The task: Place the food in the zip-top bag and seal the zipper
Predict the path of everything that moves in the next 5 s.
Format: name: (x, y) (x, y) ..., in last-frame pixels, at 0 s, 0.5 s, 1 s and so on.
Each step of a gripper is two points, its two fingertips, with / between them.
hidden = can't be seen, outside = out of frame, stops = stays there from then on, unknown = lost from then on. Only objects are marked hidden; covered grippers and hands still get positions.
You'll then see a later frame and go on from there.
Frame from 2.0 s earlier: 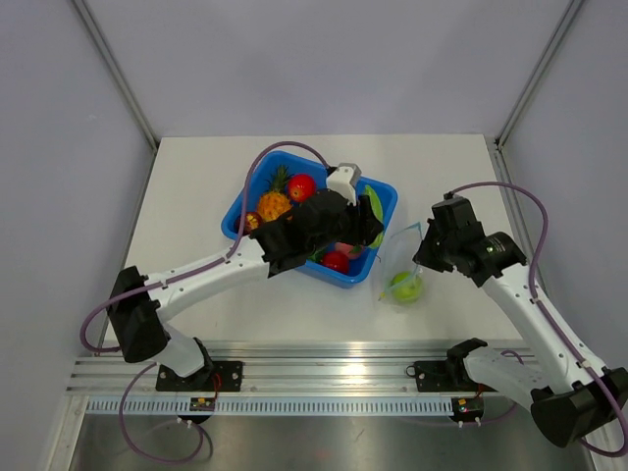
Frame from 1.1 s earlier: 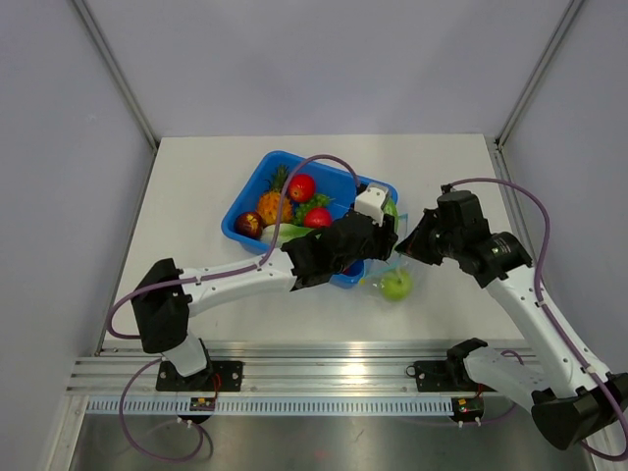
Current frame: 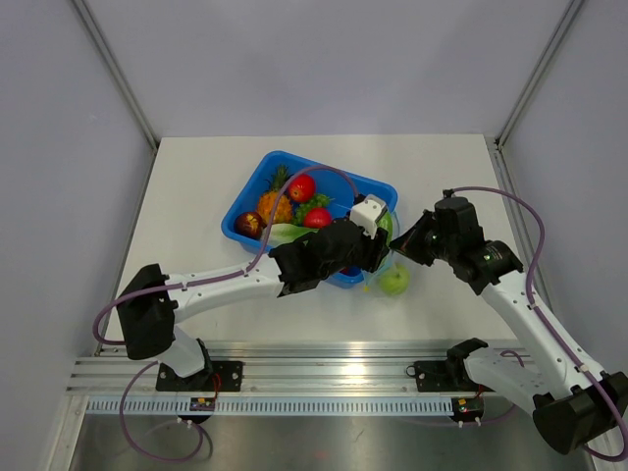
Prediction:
clear zip-top bag: (387, 258) (389, 261) (389, 263) (390, 264) (391, 263) (390, 260) (386, 256) (391, 256) (398, 260) (406, 265) (410, 268)
green apple: (394, 280) (396, 282) (397, 283) (399, 281) (400, 278) (399, 279) (392, 282) (395, 280) (398, 282) (405, 289) (413, 292)
green starfruit: (384, 235) (383, 244) (382, 247) (381, 248) (381, 248) (381, 251) (382, 254) (387, 253) (397, 257) (406, 264) (412, 267)
robot's left gripper: (373, 240)/(388, 250) (370, 250)/(383, 262) (371, 251)/(383, 264) (370, 253)/(380, 266) (366, 251)/(381, 271) (362, 246)/(378, 267) (346, 238)/(366, 254) (365, 257)/(365, 257) (382, 257)/(382, 257) (378, 262)/(378, 262) (346, 216)/(368, 225)
robot's right gripper: (391, 245)/(391, 245) (392, 247)/(392, 247) (393, 248)/(393, 248) (393, 246)/(393, 246) (392, 245)/(392, 245) (395, 247)/(395, 247) (397, 248)/(397, 248) (406, 250)/(406, 250) (422, 249)/(422, 249) (432, 258)/(432, 258) (433, 257)/(433, 257)

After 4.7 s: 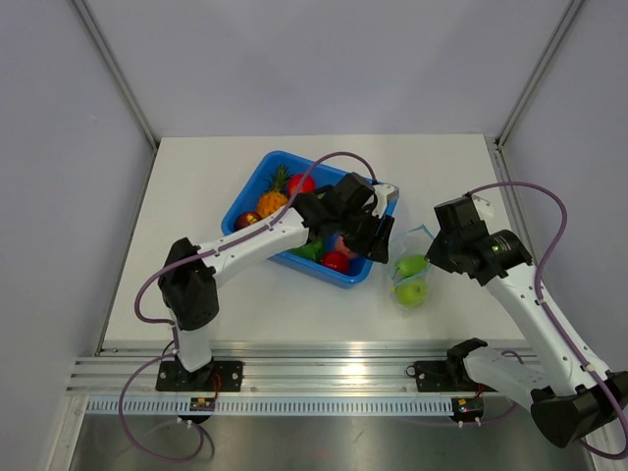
clear zip-top bag: (410, 268) (409, 268) (407, 264) (405, 264) (404, 263) (402, 262) (402, 264) (402, 265) (405, 266) (398, 261) (394, 259)
green apple: (410, 290) (414, 292) (414, 289) (412, 289) (411, 289) (406, 285) (408, 288) (408, 288) (410, 289) (402, 286) (398, 284)
green starfruit: (411, 266) (413, 267) (412, 265) (409, 265) (409, 264) (406, 260) (407, 262) (406, 263) (408, 264) (402, 260) (400, 259)
dark red apple: (249, 224) (249, 224) (249, 224) (249, 225) (250, 226) (252, 226) (256, 223) (283, 210) (302, 203) (339, 219) (369, 238)
robot's left gripper: (373, 252)/(387, 260) (292, 188)/(320, 190) (238, 204)/(270, 202) (235, 220)/(266, 218) (236, 222)/(266, 222) (238, 224)/(266, 227) (240, 219)/(265, 221) (262, 208)/(288, 211) (290, 199)/(316, 203) (308, 194)/(334, 199) (363, 225)/(385, 233)
robot's right gripper: (432, 257)/(432, 257) (433, 257)/(433, 257) (424, 251)/(424, 251) (421, 251)/(421, 251) (421, 251)/(421, 251) (423, 251)/(423, 251) (422, 252)/(422, 252) (420, 253)/(420, 253) (425, 254)/(425, 254) (412, 248)/(412, 248) (411, 244)/(411, 244)

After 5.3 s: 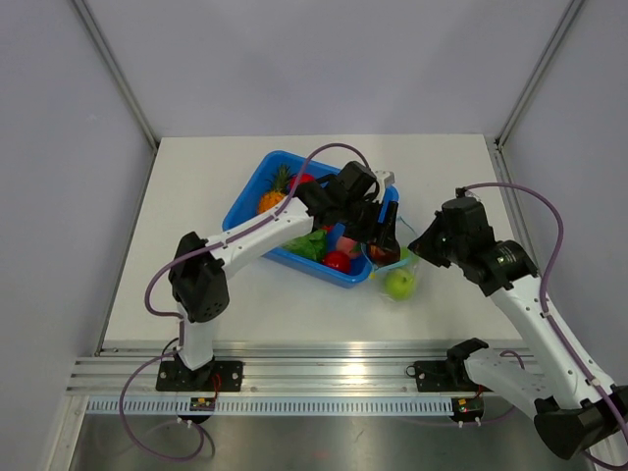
clear zip-top bag: (394, 260) (393, 265) (392, 268) (392, 267) (397, 265) (407, 258) (404, 259) (415, 250) (414, 245) stops
green apple: (399, 284) (401, 289) (402, 293) (403, 293) (410, 290) (420, 278) (402, 278) (413, 264) stops
green starfruit: (401, 260) (400, 265) (399, 269) (399, 269) (404, 266) (413, 253) (406, 258) (412, 248) (410, 244) (409, 248) (409, 249)
dark red apple: (384, 251) (385, 262) (387, 269) (387, 270) (389, 268) (398, 261) (403, 269) (415, 261) (416, 254) (412, 248) (411, 244)
robot's left gripper: (373, 243)/(395, 249) (379, 243)/(407, 255) (362, 235)/(381, 245) (359, 243)/(375, 250) (370, 253)/(370, 253) (381, 259)/(381, 259) (401, 241)/(401, 241) (409, 242)/(409, 242) (401, 239)/(401, 239) (395, 230)/(395, 230) (395, 230)/(395, 230)
robot's right gripper: (411, 246)/(411, 246) (412, 255)/(412, 255) (412, 256)/(412, 256) (409, 256)/(409, 256) (412, 251)/(412, 251) (423, 236)/(423, 236) (422, 256)/(422, 256) (430, 246)/(430, 246) (425, 230)/(450, 237) (419, 263)/(440, 269) (400, 270)/(419, 275)

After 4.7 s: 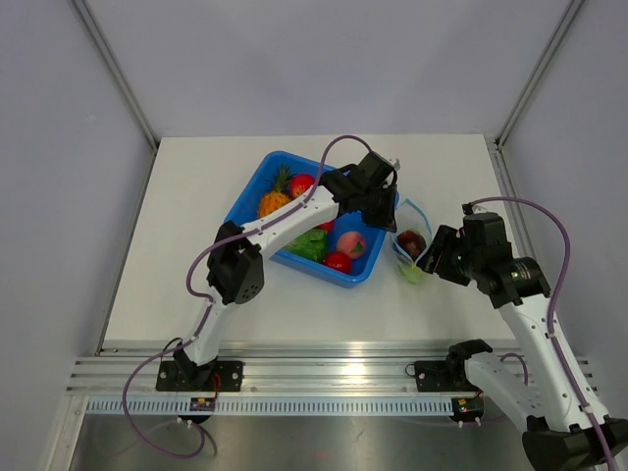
clear zip-top bag: (412, 243) (412, 243) (413, 243) (417, 256) (407, 251) (401, 266) (401, 268) (401, 269) (391, 258) (388, 260) (379, 254)
green apple: (415, 267) (415, 267) (416, 266) (428, 278) (415, 281) (416, 293) (412, 294) (412, 295) (416, 274) (413, 276) (403, 265)
green starfruit: (409, 249) (409, 249) (410, 249) hidden hidden hidden (399, 288) (399, 288) (387, 286) (383, 286) (374, 277)
dark red apple: (411, 245) (411, 243) (412, 242) (414, 246) (407, 246) (400, 258) (398, 259) (398, 259) (386, 253) (381, 255) (369, 248)
robot's left gripper: (395, 230)/(395, 230) (395, 230)/(395, 230) (395, 230)/(396, 230) (376, 222)/(398, 229) (371, 202)/(386, 219) (370, 223)/(372, 251) (391, 238)/(386, 269) (394, 258)/(391, 273) (405, 248)/(405, 248) (405, 243)/(405, 243) (388, 241)/(388, 241)
robot's right gripper: (419, 263)/(438, 270) (402, 270)/(418, 274) (416, 265)/(418, 265) (424, 249)/(425, 249) (418, 256)/(419, 256) (414, 264)/(415, 263) (412, 266)/(413, 265) (413, 268)/(414, 267) (418, 260)/(446, 249) (418, 244)/(445, 233) (396, 238)/(419, 225)

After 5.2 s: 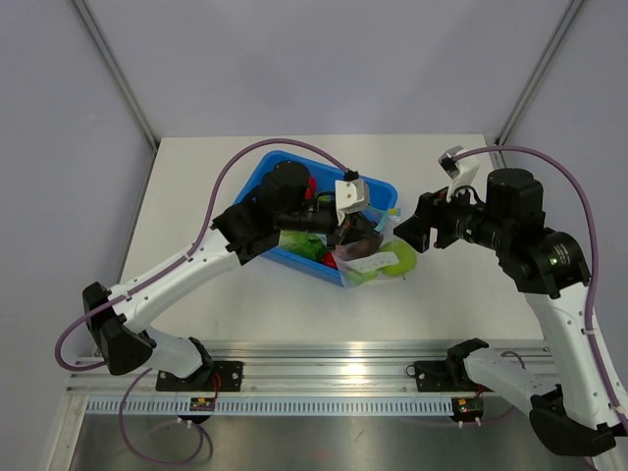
clear zip-top bag: (374, 248) (370, 249) (367, 250) (366, 256) (369, 258) (380, 258) (382, 263) (383, 266) (381, 267) stops
green apple: (397, 258) (394, 259) (390, 260) (390, 271) (392, 278) (396, 284) (397, 286) (398, 288) (400, 286) (406, 279) (406, 279)
green starfruit: (368, 272) (364, 272) (359, 273) (363, 278) (368, 279) (376, 277) (378, 281) (379, 283) (382, 285) (387, 286) (388, 287)
dark red apple: (361, 242) (356, 246) (351, 249) (352, 253) (361, 253) (379, 251) (378, 253) (378, 255) (375, 258) (369, 260) (368, 261)
robot's left gripper: (380, 235)/(380, 235) (375, 235)/(375, 235) (374, 239)/(374, 239) (372, 241)/(372, 241) (368, 219)/(368, 257) (386, 204)/(387, 234) (397, 225)/(393, 243) (400, 229)/(394, 249) (400, 237)/(396, 247) (398, 242)/(397, 245) (398, 244)/(398, 244)
robot's right gripper: (395, 229)/(416, 217) (384, 231)/(398, 220) (385, 229)/(392, 222) (387, 226)/(388, 225) (392, 232)/(392, 232) (396, 237)/(396, 237) (396, 240)/(396, 240) (397, 242)/(397, 242) stops

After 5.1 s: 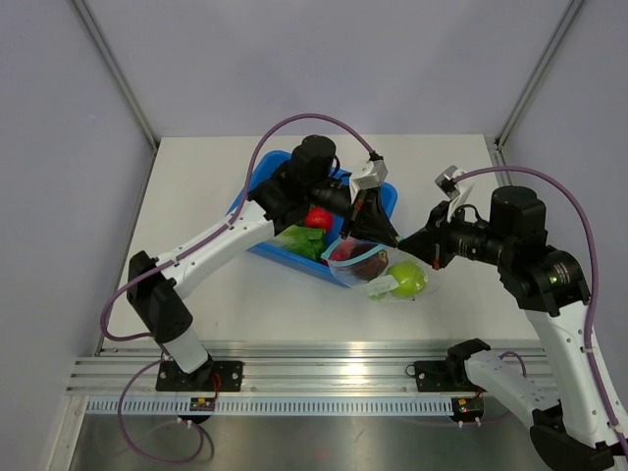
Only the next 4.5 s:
clear zip-top bag: (376, 268) (390, 265) (396, 262) (378, 271) (364, 274) (362, 268) (366, 267) (388, 253) (403, 246) (421, 243)
green apple: (406, 280) (421, 269) (425, 268) (404, 279) (389, 282) (388, 274) (394, 272) (413, 254) (427, 244) (439, 235)
green starfruit: (388, 287) (402, 282) (398, 285) (375, 294) (357, 295) (353, 287) (359, 284) (380, 270) (397, 264) (420, 262)
dark red apple: (368, 261) (379, 264) (385, 264) (369, 271) (355, 272) (351, 267) (357, 263) (377, 248) (393, 243) (412, 244)
robot's left gripper: (399, 243)/(398, 244) (396, 247)/(396, 247) (384, 248)/(384, 249) (365, 259)/(365, 259) (358, 257)/(358, 257) (355, 253)/(355, 253) (355, 251)/(355, 251) (357, 246)/(357, 246) (353, 244)/(353, 244) (370, 244)/(370, 244)
robot's right gripper: (401, 243)/(401, 243) (419, 230)/(419, 230) (440, 219)/(440, 219) (454, 210)/(454, 210) (399, 235)/(424, 224) (395, 248)/(416, 231) (402, 243)/(402, 243) (423, 224)/(423, 224) (441, 213)/(441, 213) (448, 206)/(448, 206)

